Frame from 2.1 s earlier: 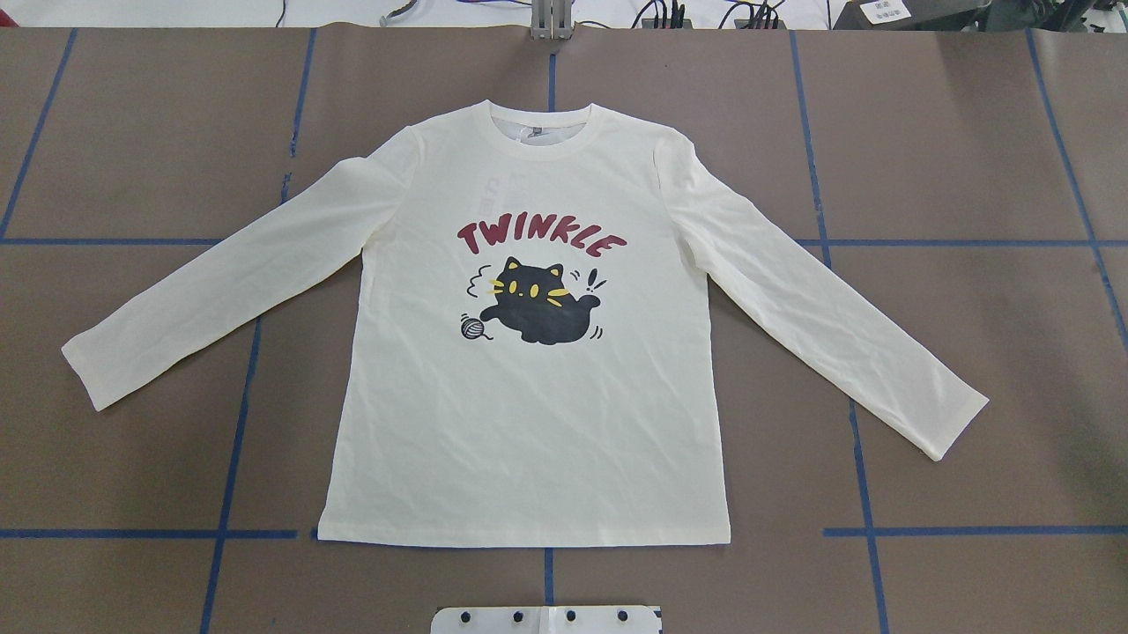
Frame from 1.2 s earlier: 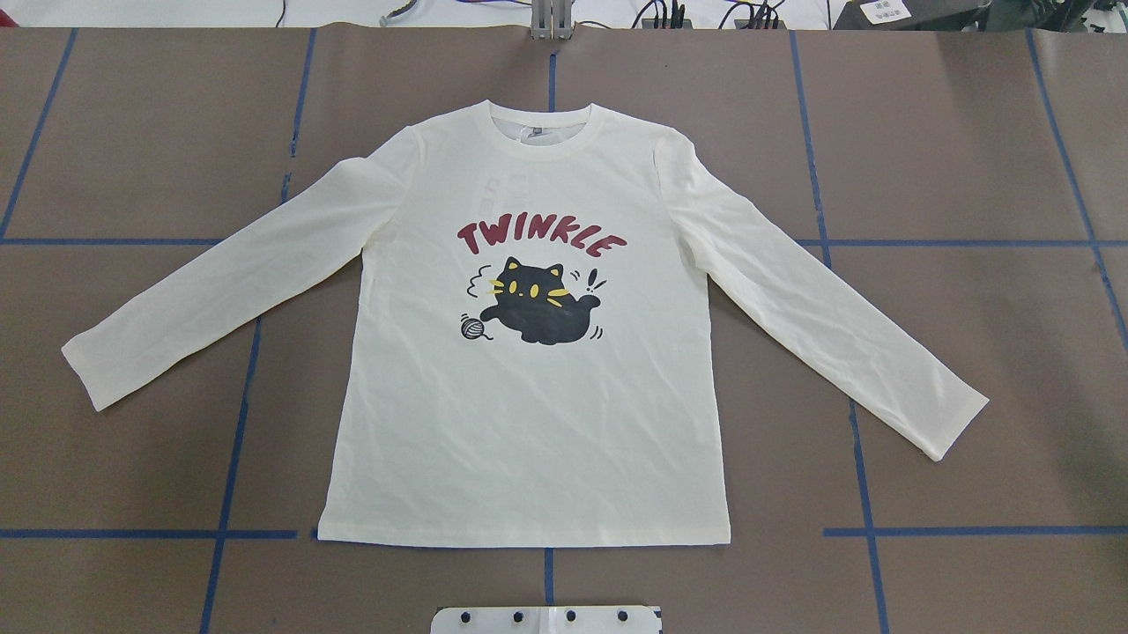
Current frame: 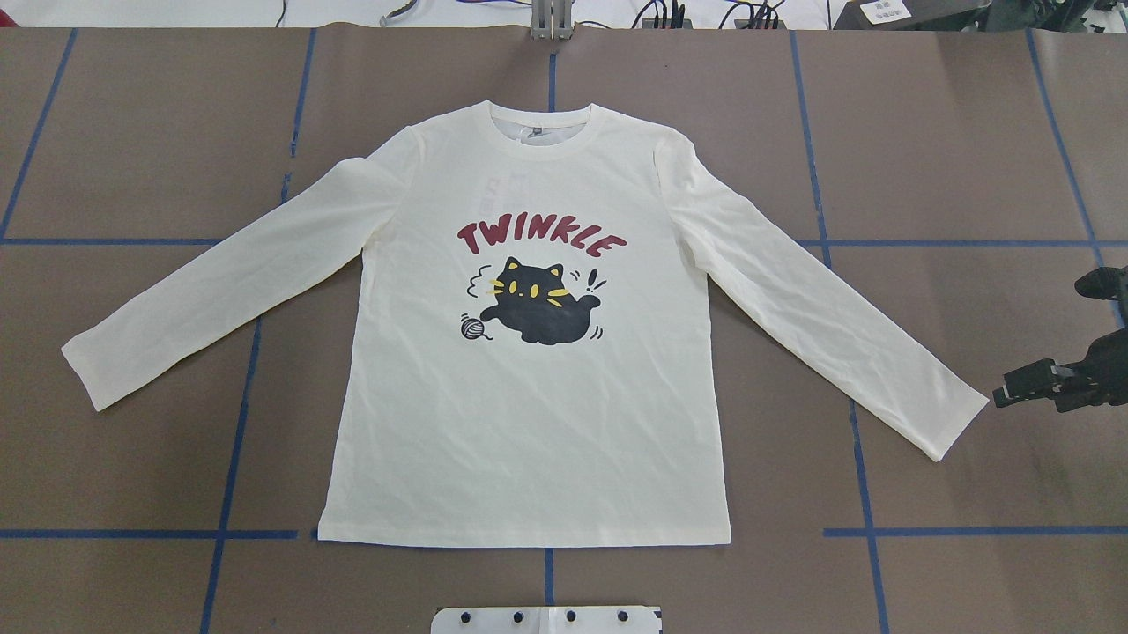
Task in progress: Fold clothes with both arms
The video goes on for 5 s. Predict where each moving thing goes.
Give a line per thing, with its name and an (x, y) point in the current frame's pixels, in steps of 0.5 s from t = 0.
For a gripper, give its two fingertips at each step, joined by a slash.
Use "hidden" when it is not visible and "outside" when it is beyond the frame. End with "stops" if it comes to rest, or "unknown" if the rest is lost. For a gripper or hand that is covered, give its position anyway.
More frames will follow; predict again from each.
white long-sleeve shirt: (529, 324) (529, 324) (529, 324) (529, 324) (529, 324) (519, 324) (509, 325) (500, 326) stops
robot's left gripper: outside outside outside outside outside outside outside outside outside outside outside/(28, 263)
robot's right gripper: (998, 400)/(1055, 404) (975, 392)/(1029, 397) (968, 403)/(1013, 407) (966, 402)/(977, 403) (936, 382)/(937, 382) (784, 340)/(785, 340) (573, 230)/(574, 231) (401, 202)/(402, 202) (358, 231)/(359, 231) (342, 237)/(356, 243) (387, 217)/(446, 246)

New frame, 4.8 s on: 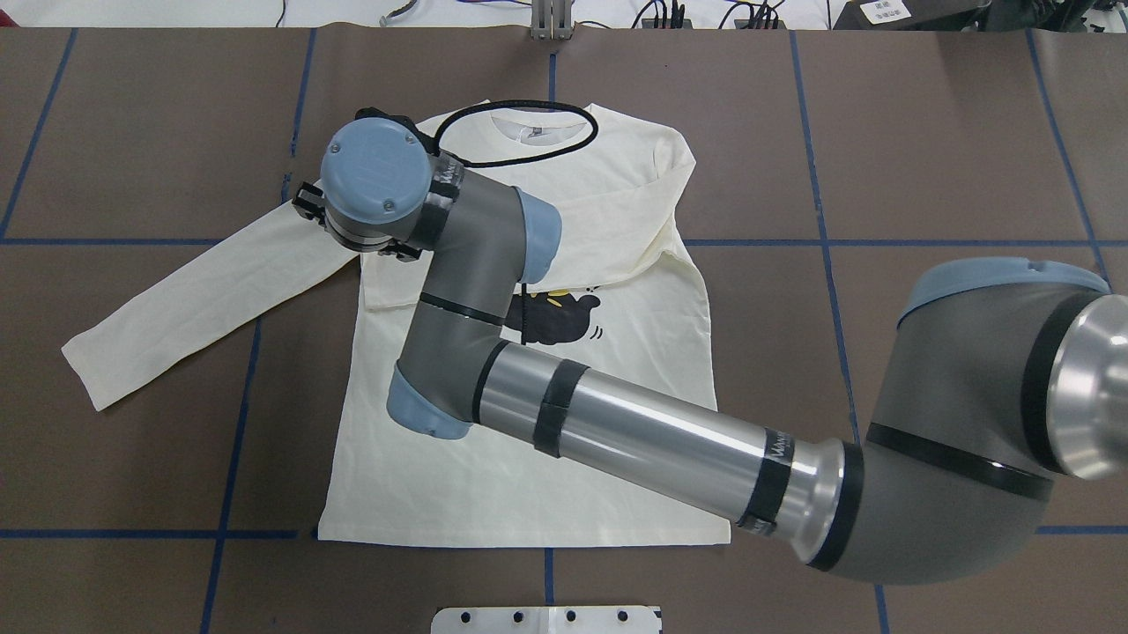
white long-sleeve shirt: (497, 326) (497, 326) (497, 326) (497, 326) (497, 326) (497, 326) (497, 326) (500, 326) (511, 326) (522, 327) (529, 329)
robot's left gripper: outside (4, 294)/(59, 298) (35, 332)/(81, 336) (49, 347)/(88, 351) (54, 352)/(87, 356) (57, 352)/(80, 355) (80, 345)/(80, 345) (147, 316)/(147, 316) (337, 225)/(337, 225) (565, 165)/(566, 165) (667, 219)/(667, 219)
robot's right gripper: (337, 228)/(380, 247) (513, 201)/(574, 237) (673, 202)/(732, 236) (693, 207)/(752, 239) (693, 206)/(753, 239) (693, 204)/(753, 237) (699, 203)/(759, 236) (729, 198)/(789, 234) (817, 195)/(878, 228) (879, 200)/(939, 232) (887, 203)/(948, 236)

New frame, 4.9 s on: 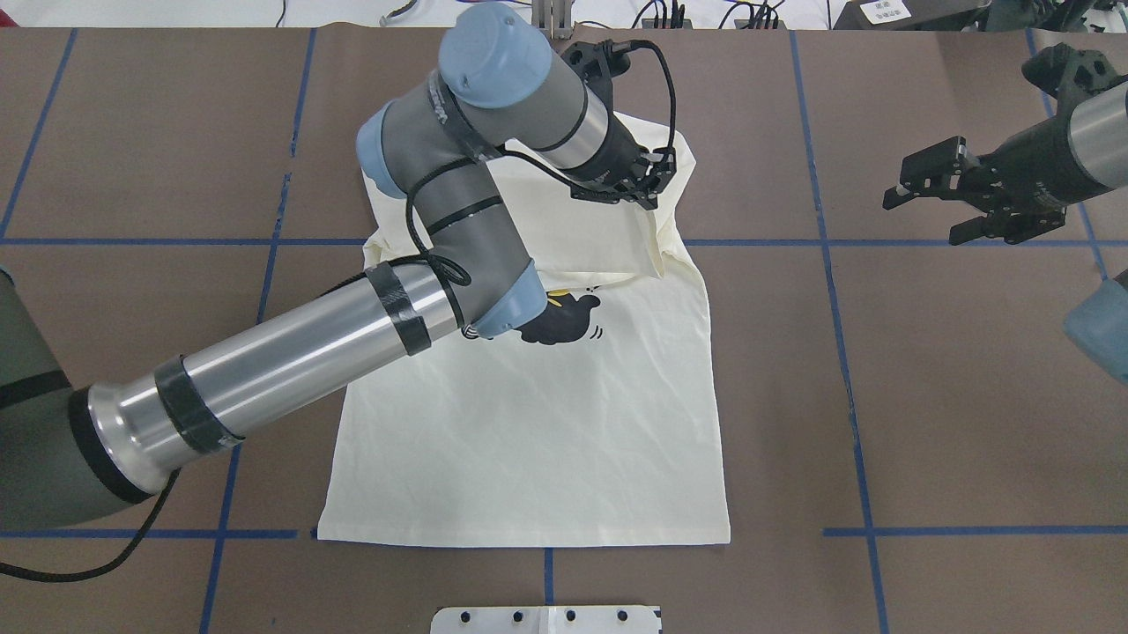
robot's left gripper: (663, 213)/(663, 213) (685, 233)/(693, 231) (642, 263)/(689, 248) (484, 297)/(529, 288) (424, 307)/(469, 300) (421, 311)/(470, 303) (421, 312)/(470, 305) (422, 312)/(471, 304) (389, 378)/(436, 358) (307, 483)/(355, 462) (302, 527)/(344, 507)
robot's right gripper: (886, 203)/(947, 236) (886, 204)/(947, 237) (831, 243)/(893, 274) (711, 387)/(771, 422) (681, 498)/(735, 537) (691, 522)/(740, 557) (707, 527)/(739, 550) (723, 539)/(724, 540) stops

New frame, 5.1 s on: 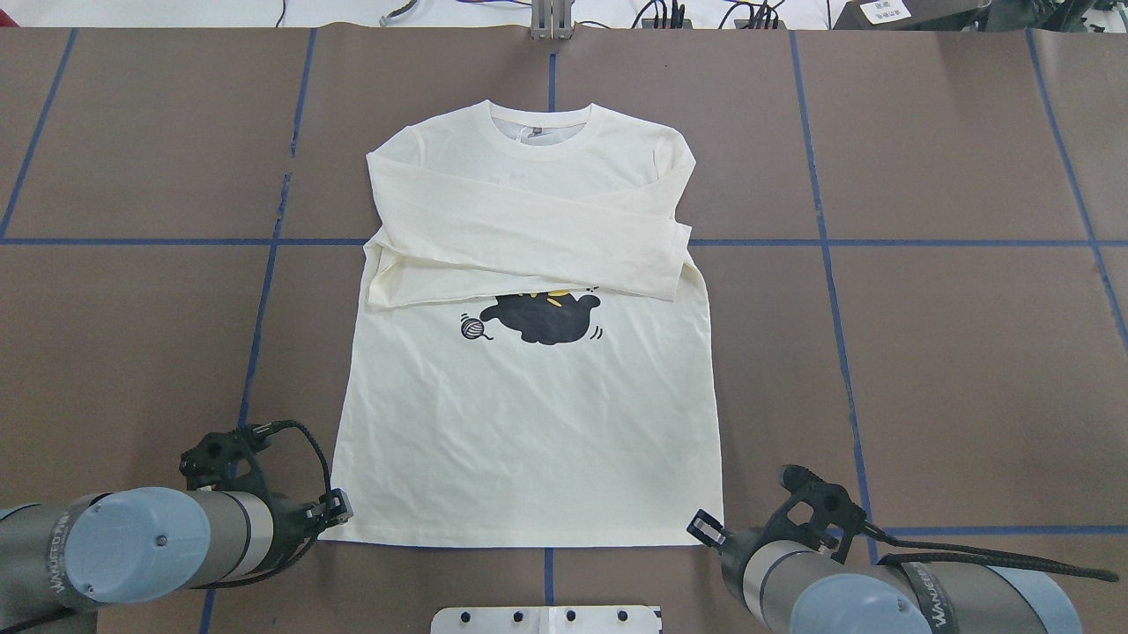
white long-sleeve shirt: (529, 329) (529, 329) (530, 332) (534, 347) (540, 369) (542, 324) (541, 288) (537, 268) (534, 255) stops
robot's left gripper: (303, 531)/(344, 512) (316, 539)/(335, 531) (328, 540)/(329, 539) (341, 567)/(341, 567) (346, 585)/(347, 585) (348, 433)/(348, 433) (344, 275)/(345, 275) (329, 194)/(330, 194) (340, 189)/(341, 189) (352, 184)/(357, 182) (325, 182)/(352, 171)
robot's right gripper: (716, 537)/(717, 538) (716, 536)/(717, 536) (717, 535)/(717, 536) (744, 560)/(745, 561) (758, 538)/(759, 538) (748, 395)/(748, 395) (729, 244)/(730, 245) (708, 170)/(708, 170) (698, 163)/(698, 164) (691, 165)/(698, 170) (685, 193)/(718, 216)

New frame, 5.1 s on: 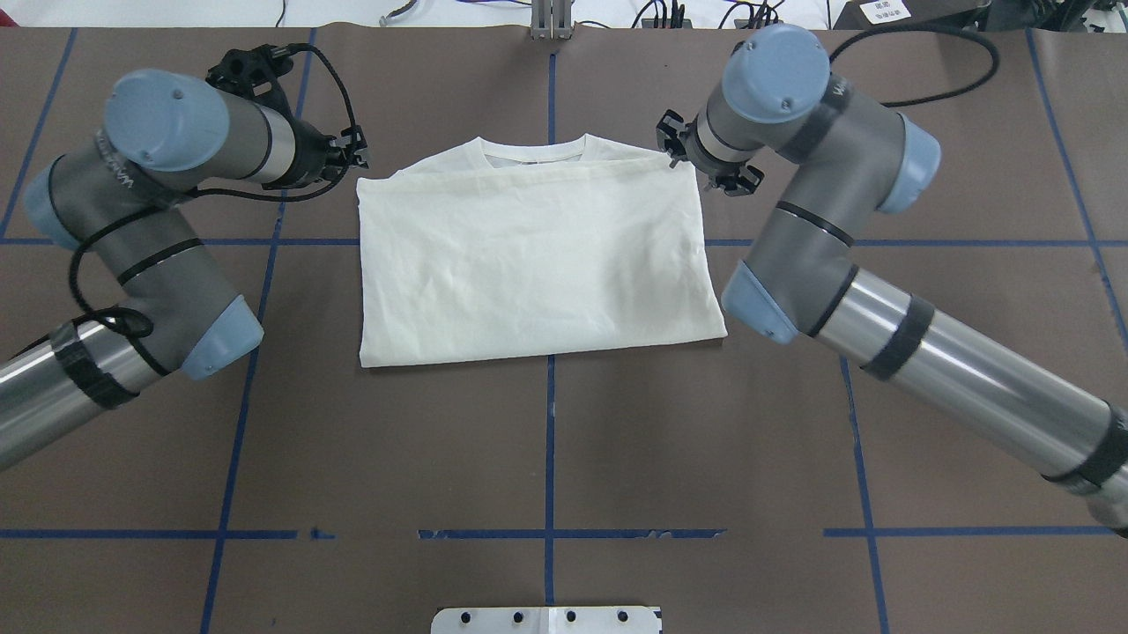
white long-sleeve shirt: (534, 255) (534, 255) (534, 255) (534, 255) (534, 255) (557, 278) (626, 363) (666, 446) stops
robot's left gripper: (318, 188)/(345, 177) (304, 204)/(333, 193) (305, 201)/(335, 190) (305, 201)/(335, 190) (307, 200)/(337, 189) (311, 198)/(340, 186) (326, 199)/(357, 186) (386, 265)/(418, 251) (430, 366)/(463, 345) (449, 418)/(482, 397) (448, 415)/(475, 397)
robot's right gripper: (690, 209)/(726, 235) (701, 298)/(741, 332) (706, 312)/(744, 346) (702, 314)/(739, 346) (704, 323)/(714, 333) (718, 334)/(718, 335) (769, 506)/(770, 506) outside (742, 541)/(812, 588) (745, 440)/(808, 492) (727, 413)/(786, 465)

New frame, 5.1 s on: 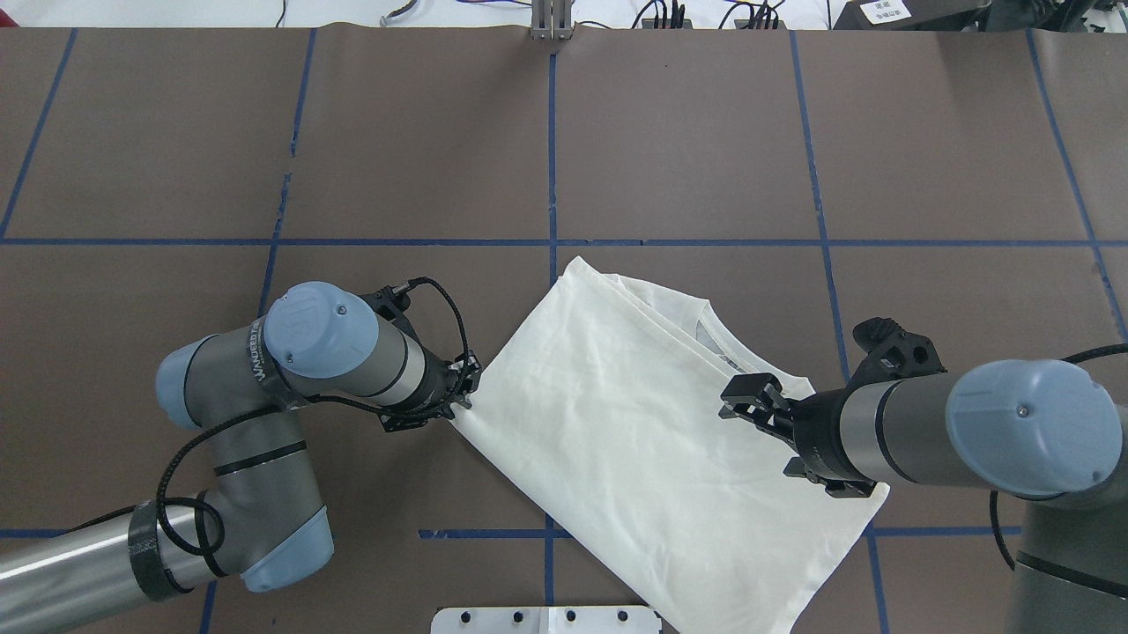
white long-sleeve shirt: (666, 449) (663, 446) (596, 385) (560, 341) (534, 304) (530, 299) (530, 299) (530, 299) (531, 300) (543, 310) (546, 317)
robot's left gripper: (449, 414)/(471, 399) (441, 368)/(443, 367) (437, 202)/(438, 201) (453, 104)/(458, 99) (424, 141)/(447, 123) (418, 149)/(442, 130) (419, 151)/(443, 131) (419, 150)/(444, 130) (419, 169)/(444, 149) (412, 317)/(437, 298) (420, 449)/(452, 426)
robot's right gripper: (726, 412)/(785, 464) (726, 410)/(785, 462) (726, 407)/(785, 459) (710, 403)/(767, 455) (647, 403)/(700, 452) (612, 403)/(657, 449) (613, 410)/(653, 451) (623, 428)/(637, 443) (629, 432)/(631, 435) (647, 437)/(650, 440) (645, 451)/(648, 454)

